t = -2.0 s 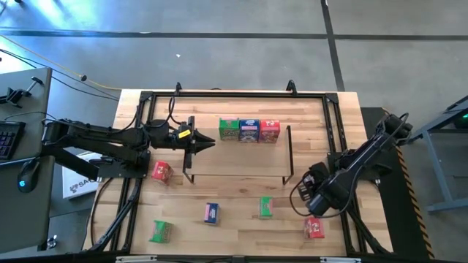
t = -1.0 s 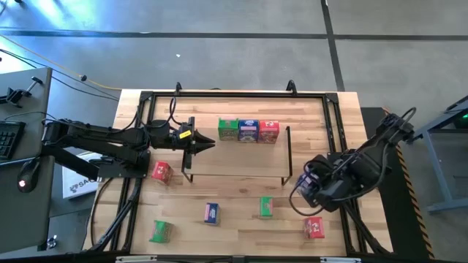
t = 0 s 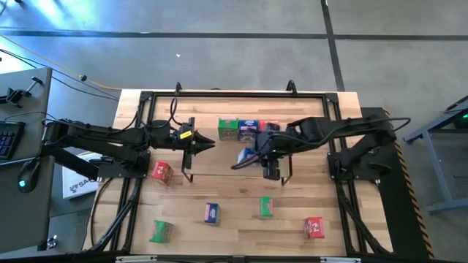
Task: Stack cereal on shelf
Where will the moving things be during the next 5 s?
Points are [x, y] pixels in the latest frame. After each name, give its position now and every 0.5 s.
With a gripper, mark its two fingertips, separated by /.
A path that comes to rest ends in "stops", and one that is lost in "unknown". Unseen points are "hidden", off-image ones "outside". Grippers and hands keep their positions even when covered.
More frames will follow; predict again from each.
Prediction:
blue cereal box: [250, 157] [249, 155] [248, 156] [248, 156] [248, 156] [247, 154] [246, 149] stops
robot's left gripper: [215, 143]/[215, 146] [215, 144]/[215, 146] [215, 144]/[215, 146] [215, 150]/[215, 152] [230, 158]/[230, 160] [235, 154]/[235, 157] [235, 147]/[236, 150] [235, 145]/[235, 147] [235, 144]/[236, 146] [234, 144]/[235, 146] [232, 155]/[232, 157]
robot's right gripper: [257, 161]/[257, 152] [251, 159]/[252, 147] [248, 154]/[249, 140] [262, 161]/[262, 155] [262, 169]/[262, 168] [257, 159]/[257, 159] [256, 155]/[256, 155] [256, 151]/[256, 151] [256, 150]/[256, 150] [258, 148]/[258, 148] [255, 163]/[255, 163]

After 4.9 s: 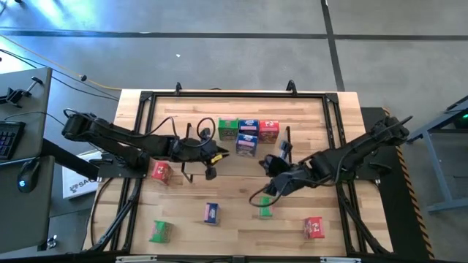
robot's left gripper: [229, 153]/[230, 156] [234, 149]/[234, 151] [235, 145]/[235, 147] [235, 144]/[235, 146] [236, 143]/[236, 146] [237, 143]/[238, 145] [237, 141]/[237, 143] [228, 150]/[228, 152] [224, 154]/[224, 157] stops
robot's right gripper: [259, 161]/[259, 161] [249, 157]/[249, 157] [249, 153]/[249, 153] [249, 151]/[249, 151] [250, 152]/[250, 152] [250, 152]/[250, 152] [249, 151]/[249, 151] [250, 163]/[250, 163] [268, 199]/[272, 195] [268, 214]/[280, 207] [260, 211]/[272, 205]

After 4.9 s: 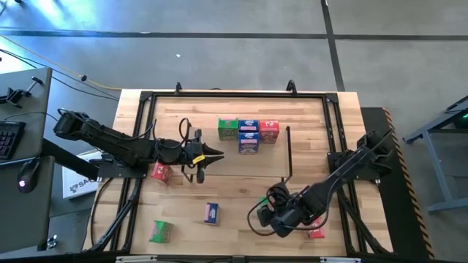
green cereal box: [266, 207] [266, 203] [256, 200] [246, 196] [235, 193] [234, 195] [234, 195] stops
robot's left gripper: [224, 154]/[224, 157] [224, 155]/[224, 157] [224, 156]/[224, 159] [224, 159]/[224, 161] [222, 163]/[222, 166] [221, 167]/[221, 170] [228, 182]/[227, 185] [232, 193]/[229, 203] [237, 186]/[233, 201] [235, 186]/[232, 199] [233, 191]/[230, 200]
robot's right gripper: [261, 211]/[272, 206] [260, 209]/[272, 204] [263, 212]/[271, 207] [245, 197]/[249, 189] [236, 196]/[238, 186] [232, 200]/[234, 187] [248, 203]/[248, 200] [252, 202]/[252, 202] stops

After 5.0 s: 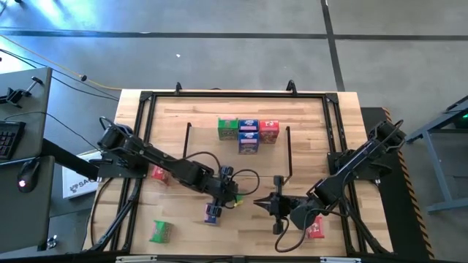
green cereal box: [233, 199] [226, 184] [226, 154] [227, 146] stops
robot's left gripper: [233, 191]/[230, 200] [226, 175]/[224, 183] [223, 144]/[223, 152] [226, 137]/[226, 148] [226, 131]/[225, 144] [218, 142]/[218, 153] [217, 160]/[217, 161] [224, 151]/[224, 151] [227, 152]/[227, 152] [231, 151]/[231, 151] [232, 170]/[232, 170]
robot's right gripper: [254, 202]/[254, 202] [254, 203]/[254, 202] [254, 205]/[254, 204] [254, 205]/[254, 205] [254, 205]/[254, 205] [254, 205]/[254, 205] [255, 205]/[255, 204] [255, 204]/[255, 204] [255, 204]/[255, 204] [254, 205]/[254, 204] [268, 214]/[268, 211]

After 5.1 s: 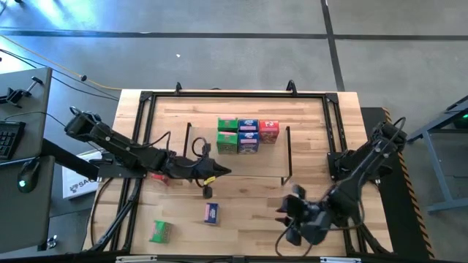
red cereal box: hidden [314, 228] [314, 226] [312, 225] [301, 220] [285, 213] [277, 187] [275, 161] [272, 153] [270, 145] [270, 143]
robot's left gripper: [232, 172]/[232, 172] [231, 171]/[231, 171] [231, 171]/[231, 171] [228, 167]/[228, 168] [224, 163]/[224, 163] [224, 161]/[224, 161] [225, 158]/[225, 158] [219, 156]/[219, 156] stops
robot's right gripper: [275, 218]/[276, 212] [316, 227]/[328, 219] [311, 232]/[326, 228] [310, 229]/[322, 227] [308, 224]/[314, 221] [293, 219]/[296, 214] [280, 187]/[281, 180] [281, 160]/[281, 153] [272, 150]/[273, 144] stops

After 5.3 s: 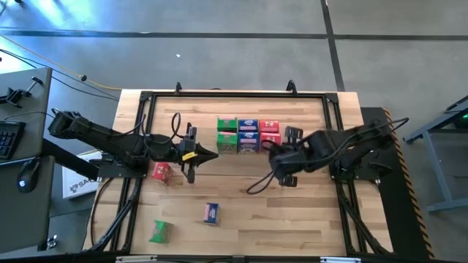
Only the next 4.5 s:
red cereal box: [162, 172] [162, 172] hidden hidden [162, 172] [163, 173] [164, 175] [165, 177] [193, 186] [222, 196]
robot's left gripper: [219, 156]/[219, 156] [214, 162]/[214, 162] [182, 169]/[182, 169] [155, 166]/[160, 171] [151, 167]/[161, 176] [152, 169]/[162, 176] [154, 172]/[159, 176] [156, 172]/[158, 178] [187, 195]/[185, 202] [222, 194]/[221, 201]
robot's right gripper: [278, 158]/[279, 154] [262, 170]/[262, 170] [263, 176]/[263, 176] [263, 176]/[263, 176] [263, 177]/[263, 177] [263, 177]/[263, 177] [263, 177]/[263, 177] [264, 184]/[264, 184] [265, 187]/[265, 187] [270, 199]/[270, 199]

